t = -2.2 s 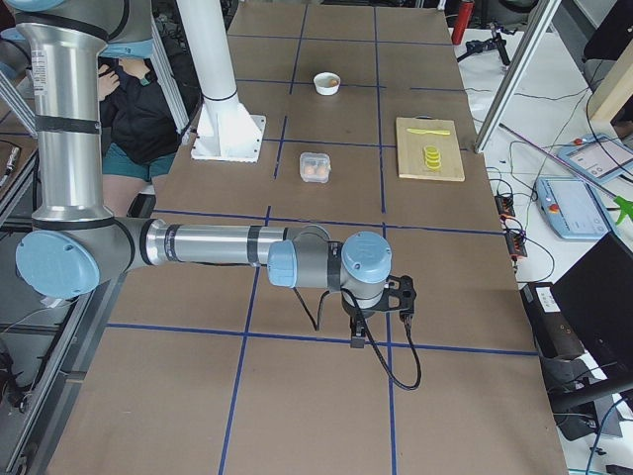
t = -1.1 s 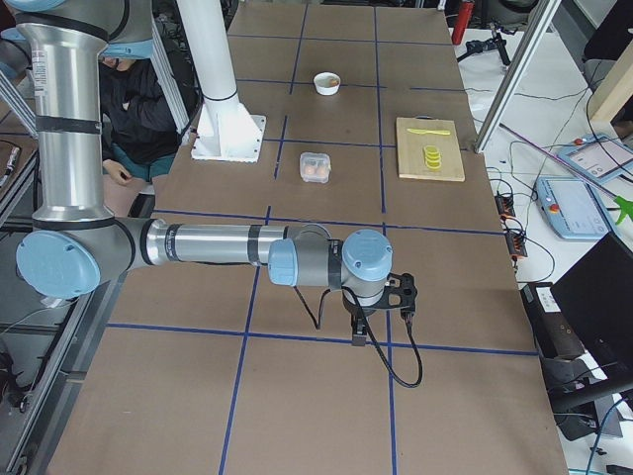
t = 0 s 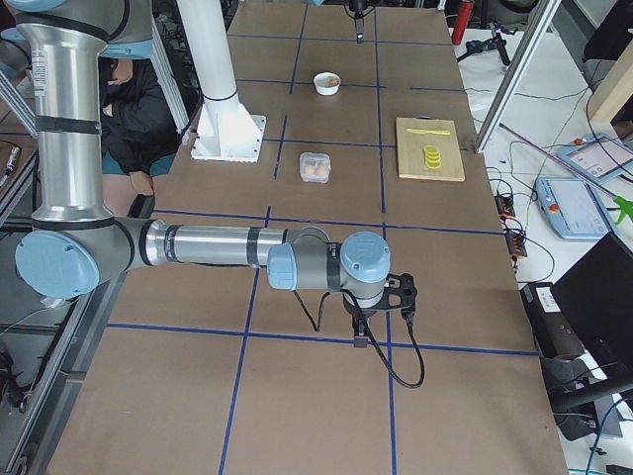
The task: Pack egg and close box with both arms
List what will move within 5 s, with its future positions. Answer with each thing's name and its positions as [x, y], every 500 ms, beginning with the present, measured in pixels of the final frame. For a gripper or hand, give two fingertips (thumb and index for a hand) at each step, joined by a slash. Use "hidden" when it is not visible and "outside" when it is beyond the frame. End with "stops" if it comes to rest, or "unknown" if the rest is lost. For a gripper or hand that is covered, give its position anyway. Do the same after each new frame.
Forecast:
hand on the right: [112, 76]/[109, 82] [112, 75]/[108, 74] [111, 75]/[107, 70] [110, 75]/[106, 67] stops
robot's left gripper: [360, 36]/[360, 44] [338, 60]/[341, 69] [334, 65]/[337, 74] [330, 70]/[332, 79] [327, 74]/[329, 83] [327, 77]/[328, 86] stops

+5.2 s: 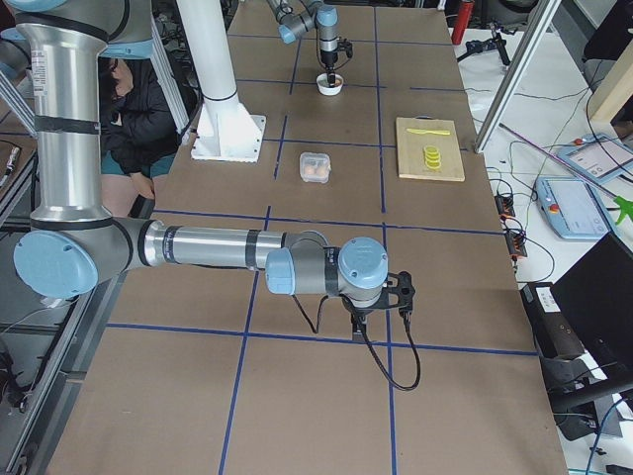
brown egg: [335, 82] [337, 82] [337, 82] [337, 82] [338, 81] [339, 81] [340, 79] [340, 75] [339, 79] [338, 87] [333, 105]
robot's left gripper: [329, 82]/[331, 89] [331, 83]/[331, 84] [330, 80]/[331, 85] [331, 77]/[333, 86] [335, 79]/[337, 88] [337, 82]/[339, 91] [340, 81]/[342, 88] [340, 75]/[342, 83] [337, 67]/[339, 74] [335, 83]/[338, 88] [325, 116]/[325, 117]

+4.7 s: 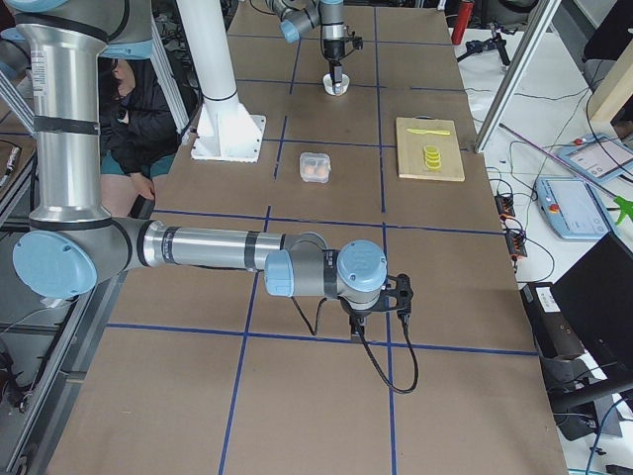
brown egg: [337, 90] [331, 112] [325, 134] [320, 152] [320, 160] [320, 162] hidden hidden hidden hidden hidden
robot's left gripper: [335, 92]/[337, 95] [321, 126]/[321, 127] [321, 147]/[320, 148] [315, 154]/[314, 156] [316, 151]/[315, 153] [335, 126]/[335, 127] [353, 99]/[354, 101] [381, 48]/[381, 53] [397, 17]/[394, 25] [400, 9]/[397, 17] [399, 9]/[394, 18]
robot's right gripper: [357, 295]/[356, 331] [354, 293]/[354, 329] [355, 291]/[355, 327] [355, 291]/[355, 327] [356, 290]/[356, 326] [360, 273]/[360, 309] [358, 227]/[357, 258] [338, 202]/[336, 224] [319, 194]/[319, 194] [311, 175]/[311, 175] [315, 148]/[315, 148]

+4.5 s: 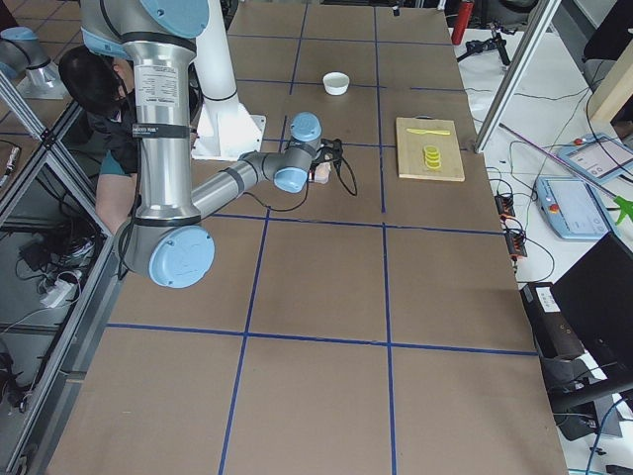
hand on the left: outside outside [151, 187]/[153, 199] outside outside outside outside outside [137, 114]/[142, 125] [136, 115]/[142, 126] [136, 110]/[142, 121]
hand on the right: [116, 75]/[113, 65] [115, 75]/[112, 65] [115, 74]/[111, 65] outside outside outside outside outside [140, 120]/[130, 137] [140, 121]/[129, 138] [136, 123]/[127, 139]
robot's left gripper: [400, 9]/[397, 17] [399, 9]/[393, 18] [392, 10]/[387, 19] outside/[381, 5] outside outside outside outside outside stops
robot's right gripper: [311, 174]/[311, 174] [315, 147]/[315, 147] [326, 115]/[326, 115] [347, 97]/[345, 116] [387, 111]/[382, 138] [388, 176]/[392, 204] [369, 259]/[379, 291] [356, 305]/[368, 340] [350, 320]/[358, 356] [355, 311]/[358, 348] [361, 299]/[364, 335]

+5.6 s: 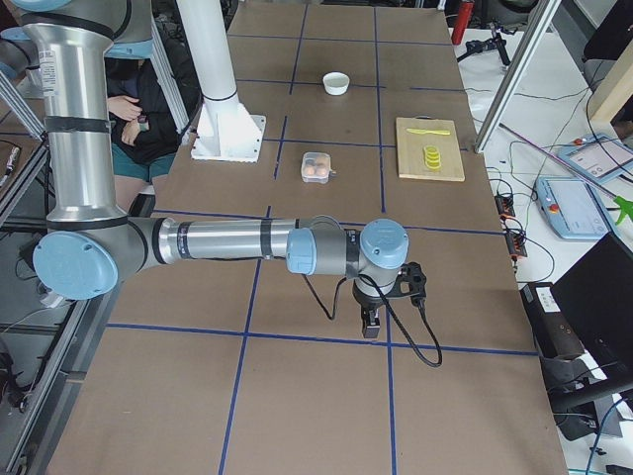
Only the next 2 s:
hand on the left: [137, 100]/[140, 110] [140, 96]/[142, 106] [140, 92]/[142, 101] [139, 86]/[140, 95] [139, 83]/[139, 91]

